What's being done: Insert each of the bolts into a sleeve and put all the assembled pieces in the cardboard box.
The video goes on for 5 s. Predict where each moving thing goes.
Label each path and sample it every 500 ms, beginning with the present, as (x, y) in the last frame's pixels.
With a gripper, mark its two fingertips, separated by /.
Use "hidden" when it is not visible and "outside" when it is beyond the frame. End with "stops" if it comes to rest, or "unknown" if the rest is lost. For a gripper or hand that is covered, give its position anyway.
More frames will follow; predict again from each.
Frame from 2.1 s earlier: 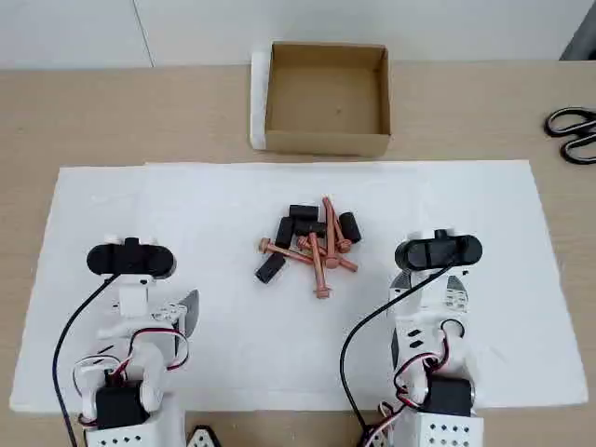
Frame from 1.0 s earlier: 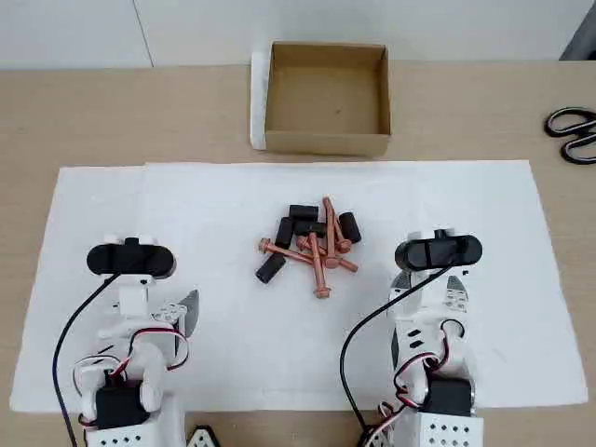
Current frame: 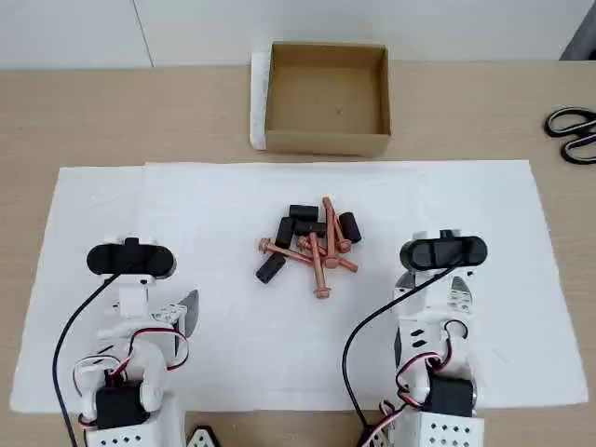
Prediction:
left gripper: (143, 288)/(197, 290) (143, 288)/(197, 290) (140, 282)/(194, 283) (123, 257)/(181, 258) (106, 237)/(168, 237) (114, 245)/(173, 245) (120, 251)/(176, 251) (123, 254)/(178, 254) (124, 254)/(179, 255) (127, 262)/(182, 264) (127, 262)/(182, 264)
right gripper: (415, 264)/(453, 267) (495, 232)/(543, 261) (510, 187)/(568, 217) (419, 168)/(477, 173) (336, 203)/(385, 206) (295, 219)/(341, 224) (261, 239)/(307, 244) (238, 265)/(286, 267) (235, 272)/(284, 275) (243, 269)/(284, 279) (257, 265)/(278, 271)

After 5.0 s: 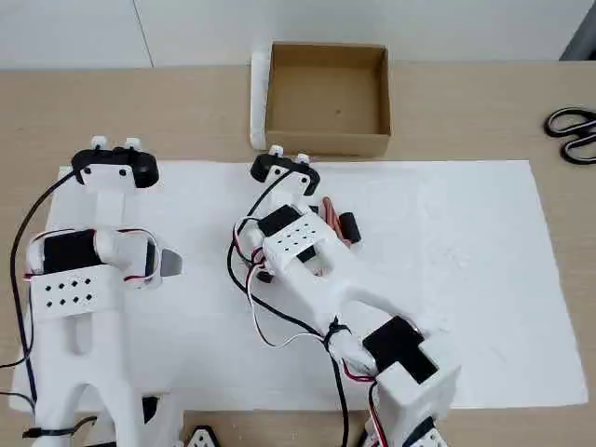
black sleeve: (268, 266) (267, 264) (302, 242) (363, 230) (390, 242) (392, 258) (392, 262) (391, 264) (389, 257) (387, 240) (416, 216)
left gripper: (127, 262)/(182, 264) (127, 262)/(182, 264) (127, 262)/(182, 264) (126, 261)/(181, 261) (128, 263)/(182, 263) (131, 268)/(185, 268) (131, 269)/(185, 269) (131, 269)/(185, 269) (131, 267)/(185, 268) (129, 263)/(183, 263) (166, 240)/(220, 245)
right gripper: (257, 265)/(278, 271) (257, 264)/(277, 268) (292, 240)/(312, 245) (353, 227)/(373, 232) (380, 239)/(400, 242) (382, 256)/(403, 258) (383, 262)/(403, 262) (382, 264)/(402, 264) (379, 257)/(400, 257) (377, 239)/(398, 239) (406, 213)/(427, 215)

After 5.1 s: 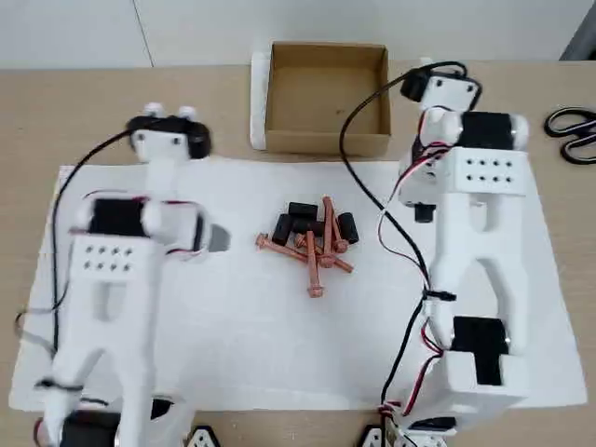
copper-coloured bolt: (282, 250) (282, 250) (282, 250) (282, 250) (282, 250) (282, 251) (283, 257) (274, 265) (240, 270) (229, 265) (228, 263)
left gripper: (175, 235)/(229, 240) (196, 238)/(246, 241) (216, 242)/(262, 241) (237, 245)/(278, 241) (253, 258)/(292, 250) (249, 265)/(292, 250) (252, 261)/(286, 249) (257, 259)/(276, 252) (234, 256)/(249, 258) (226, 253)/(241, 258) (225, 252)/(241, 258)

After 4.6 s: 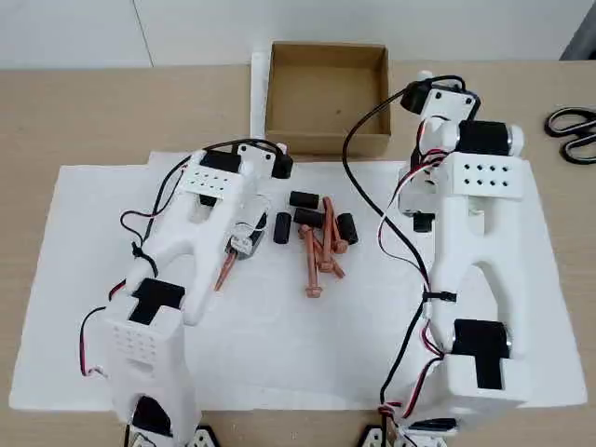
black sleeve: (423, 221) (423, 213) (423, 213) (423, 212) (423, 211) (424, 210) (453, 180) hidden (438, 273) (432, 267) (403, 257)
copper-coloured bolt: (228, 264) (228, 263) (229, 263) (229, 263) (226, 256) (227, 224) (219, 199) (196, 188) (184, 185) (177, 203) (196, 221)
left gripper: (225, 252)/(240, 258) (225, 251)/(241, 258) (226, 249)/(243, 257) (226, 247)/(245, 255) (224, 243)/(241, 250) (223, 219)/(237, 225) (218, 189)/(233, 196) (201, 165)/(218, 170) (176, 173)/(198, 179) (165, 194)/(188, 197) (184, 207)/(205, 208)
right gripper: (412, 216)/(434, 219) (412, 209)/(434, 211) (412, 208)/(434, 211) (412, 208)/(434, 211) (412, 207)/(434, 209) (413, 205)/(435, 208) (440, 181)/(466, 183) (427, 218)/(454, 219) (420, 255)/(451, 254) (415, 255)/(444, 253) (386, 248)/(415, 240)

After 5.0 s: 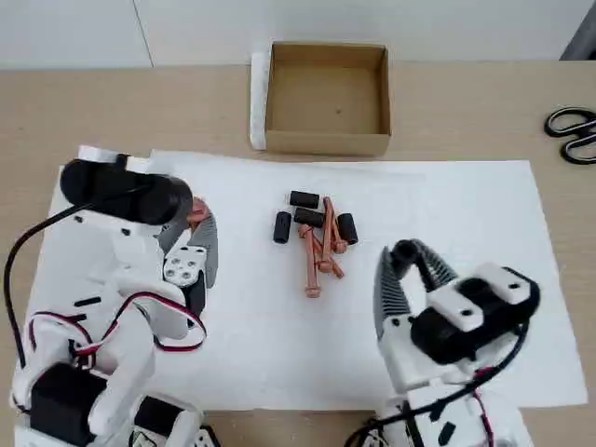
black sleeve: (403, 257) (361, 272) (334, 281) (332, 283) (332, 283) (332, 283) (333, 283) (333, 282) (333, 282) hidden hidden
copper-coloured bolt: (196, 221) (245, 214) (279, 212) (289, 215) (306, 218) (315, 221) (319, 227) (324, 232) (327, 235) (327, 239) (328, 243)
left gripper: (184, 207)/(205, 208) (232, 196)/(253, 195) (263, 190)/(285, 189) (272, 194)/(293, 192) (291, 194)/(314, 195) (302, 195)/(325, 198) (306, 200)/(329, 202) (312, 206)/(334, 207) (316, 211)/(338, 213) (316, 218)/(339, 220) (316, 225)/(340, 228)
right gripper: (386, 248)/(415, 240) (344, 265)/(371, 255) (318, 277)/(344, 266) stops

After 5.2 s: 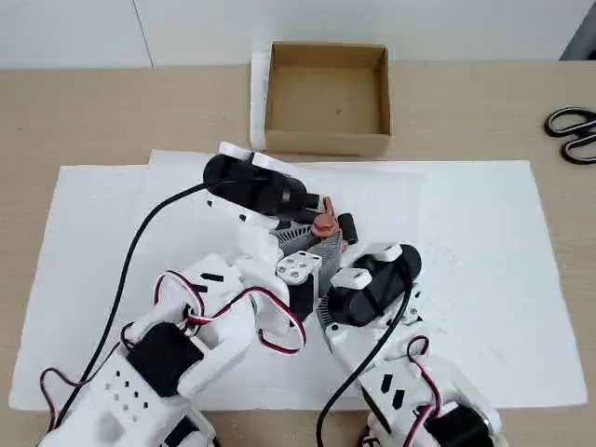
black sleeve: hidden hidden hidden hidden hidden (333, 283) (338, 273) (384, 167) hidden hidden hidden
copper-coloured bolt: (328, 245) (331, 256) (330, 257) (331, 263) (333, 280) (333, 282) (339, 269) (385, 161) hidden hidden hidden
left gripper: (317, 228)/(340, 231) (320, 240)/(344, 244) (320, 241)/(345, 245) (319, 244)/(348, 252) (313, 247)/(351, 265) (283, 232)/(332, 251) (160, 221)/(213, 216) (100, 251)/(154, 233) (93, 262)/(147, 243) (94, 265)/(148, 247) (96, 268)/(150, 251)
right gripper: (316, 279)/(342, 269) (318, 278)/(344, 268) (316, 278)/(342, 268) (317, 278)/(343, 268) (318, 278)/(344, 267) (318, 278)/(344, 268) (323, 267)/(350, 258) (364, 151)/(399, 144) (366, 112)/(398, 107) (355, 99)/(381, 95) (345, 86)/(364, 83)

